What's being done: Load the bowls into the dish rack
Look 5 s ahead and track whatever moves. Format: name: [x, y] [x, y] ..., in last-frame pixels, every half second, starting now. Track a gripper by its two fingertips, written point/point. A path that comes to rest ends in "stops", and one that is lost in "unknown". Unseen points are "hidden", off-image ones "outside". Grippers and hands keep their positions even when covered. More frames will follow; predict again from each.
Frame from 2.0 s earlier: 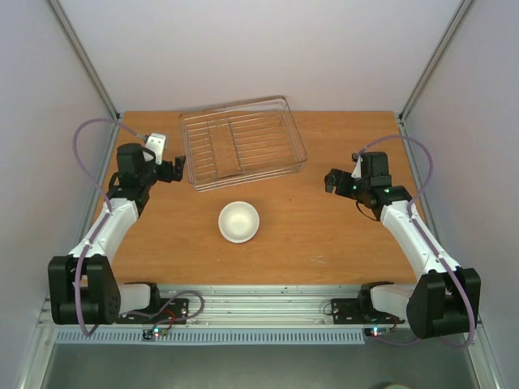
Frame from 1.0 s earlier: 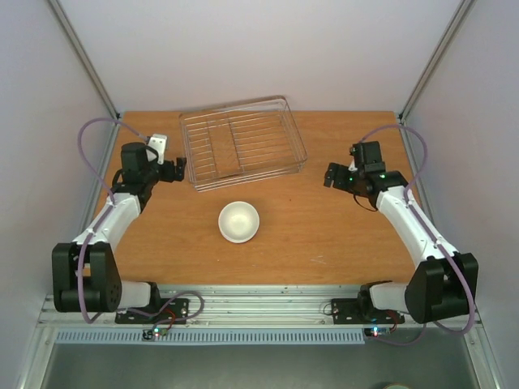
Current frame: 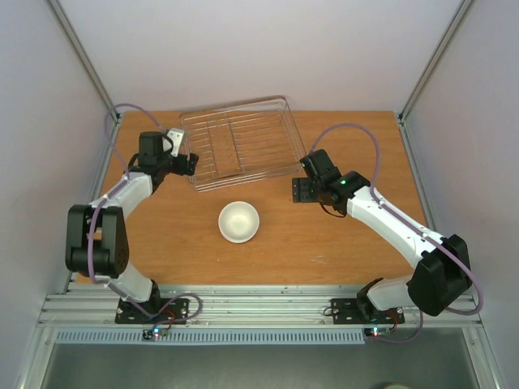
wire dish rack: [242, 143] [242, 143] [242, 143] [244, 144] [246, 146] [250, 149] [253, 151] [253, 154] [252, 156] [248, 160] [244, 164]
beige bowl with white interior: [238, 222] [238, 222] [238, 222] [238, 222] [238, 222] [238, 222] [239, 223] [242, 228] [245, 233] [249, 239] [254, 246]
robot's left gripper: [175, 148]/[201, 156] [175, 137]/[193, 142] [201, 133]/[201, 133] [212, 162]/[212, 162] [225, 175]/[225, 175] [244, 188]/[244, 188] [249, 187]/[249, 187] [256, 192]/[256, 192] [260, 196]/[260, 196] [268, 208]/[268, 208] [269, 219]/[269, 219]
robot's right gripper: [289, 185]/[314, 175] [291, 193]/[315, 184] [292, 198]/[315, 189] [295, 202]/[319, 194] [296, 206]/[319, 198] [298, 206]/[320, 198] [294, 204]/[314, 198] [302, 186]/[320, 183] [297, 181]/[314, 179] [300, 185]/[318, 182] [294, 166]/[311, 162]

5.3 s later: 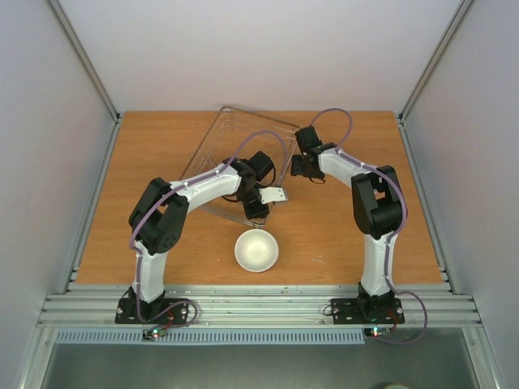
robot's left gripper: [269, 217]/[269, 217] [271, 210]/[271, 210] [275, 206]/[275, 206] [279, 203]/[279, 203] [283, 195]/[283, 195] [277, 182]/[279, 186] [212, 142]/[212, 142] [200, 147]/[200, 147] [192, 147]/[192, 147] [196, 153]/[196, 153] [209, 156]/[209, 156]
robot's right gripper: [289, 164]/[306, 161] [286, 162]/[302, 157] [280, 146]/[295, 142] [287, 159]/[307, 155] [291, 151]/[312, 147] [293, 157]/[314, 153] [299, 165]/[313, 162] [306, 171]/[315, 169] [304, 178]/[313, 176] [306, 185]/[315, 183] [306, 185]/[314, 183]

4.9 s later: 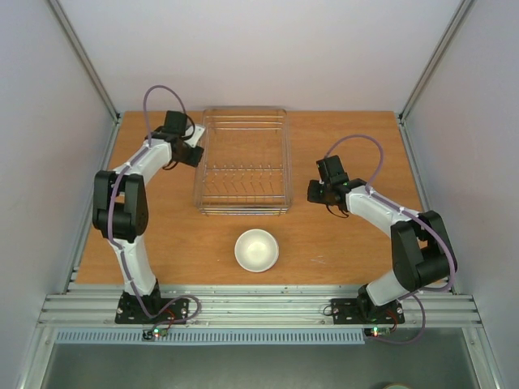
wire dish rack: [244, 161] [255, 161] [263, 160] stops
beige bowl with white interior: [256, 250] [256, 250] [256, 250] [256, 250] [256, 250] [256, 250] [256, 250] [258, 250] [259, 247] [254, 231] [251, 203]
robot's left gripper: [202, 154]/[202, 154] [220, 159]/[220, 159] [219, 158]/[219, 158] [215, 147]/[218, 149] [213, 152]/[219, 155] [213, 154]/[219, 157] [214, 157]/[219, 160] [214, 158]/[220, 161] [215, 160]/[220, 163] [215, 162]/[221, 165] [212, 156]/[218, 159]
robot's right gripper: [306, 185]/[314, 183] [313, 186]/[324, 184] [316, 181]/[347, 176] [318, 191]/[325, 189] [272, 224]/[282, 214] [260, 242]/[269, 232] [260, 242]/[264, 237] [263, 236]/[263, 236] [265, 233]/[265, 233] [259, 228]/[259, 227] [258, 172]/[258, 172]

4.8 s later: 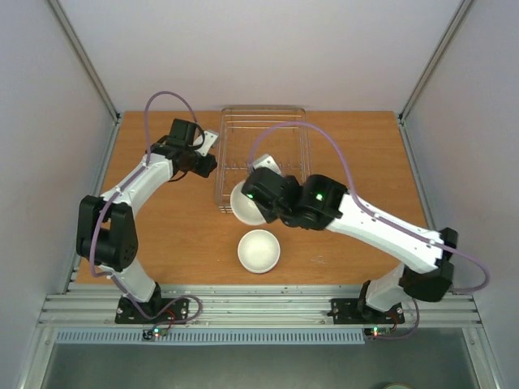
beige bowl with white interior: [251, 203] hidden [283, 144] [294, 151] [300, 155] [295, 161] [282, 166] [268, 172] [262, 176] [257, 179] [257, 188]
robot's left gripper: [214, 160]/[220, 163] [213, 154]/[219, 157] [214, 155]/[219, 158] [216, 156]/[221, 159] [217, 157]/[222, 160] [223, 158]/[230, 161] [238, 163]/[245, 166] [246, 166]/[253, 170] [252, 171]/[258, 175] [254, 173]/[254, 174] [258, 182]/[258, 183]
robot's right gripper: [259, 188]/[260, 188] [264, 150]/[265, 150] [280, 140]/[280, 140] [291, 144]/[292, 144] [296, 149]/[296, 149] [296, 149]/[296, 149] [279, 158]/[279, 158] [275, 156]/[275, 156] [267, 159]/[268, 159] [259, 164]/[261, 163] [265, 176]/[293, 154]

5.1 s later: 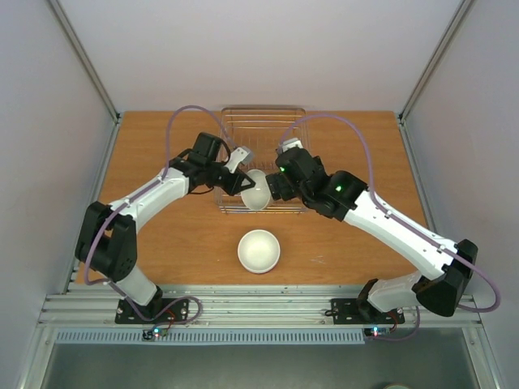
beige bowl with white interior: [257, 190] [257, 191] [258, 194] [258, 194] [256, 193] [258, 194] [256, 192] [261, 190] [285, 171] hidden [285, 171]
robot's left gripper: [256, 182]/[257, 182] [253, 181]/[254, 182] [258, 187]/[258, 188] [257, 188]/[257, 188] [256, 187]/[256, 188] [258, 188]/[258, 189] [256, 186]/[257, 186] [257, 181]/[261, 190] [242, 167]/[254, 177] stops
robot's right gripper: [266, 176]/[294, 154] [260, 197]/[280, 175] [261, 206]/[278, 183] [255, 211]/[270, 185] [252, 208]/[267, 183] [251, 205]/[267, 181] [251, 202]/[263, 185] [250, 200]/[264, 183] [273, 179]/[292, 164] [273, 179]/[289, 163] [272, 173]/[288, 158]

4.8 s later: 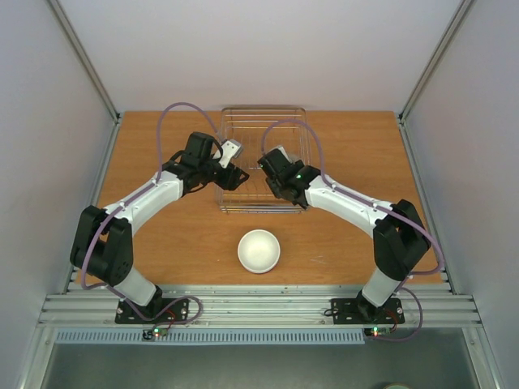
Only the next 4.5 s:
white bowl: [259, 251] [259, 251] [259, 251] [259, 251] [259, 251] [259, 250] [259, 243] [260, 228] [258, 209] [254, 199]
robot's left gripper: [239, 166]/[252, 176] [240, 166]/[252, 176] [240, 168]/[252, 178] [242, 171]/[253, 181] [244, 172]/[255, 182] [245, 173]/[255, 183] [244, 170]/[256, 182] [245, 167]/[254, 182] [247, 172]/[254, 187] [251, 180]/[257, 192]
robot's right gripper: [273, 176]/[289, 161] [269, 174]/[288, 154] [268, 167]/[293, 146] [270, 217]/[280, 205] [259, 241]/[266, 230] [262, 239]/[266, 233] [265, 235]/[265, 234] [266, 206]/[266, 205] [267, 192]/[268, 191] [261, 179]/[262, 178]

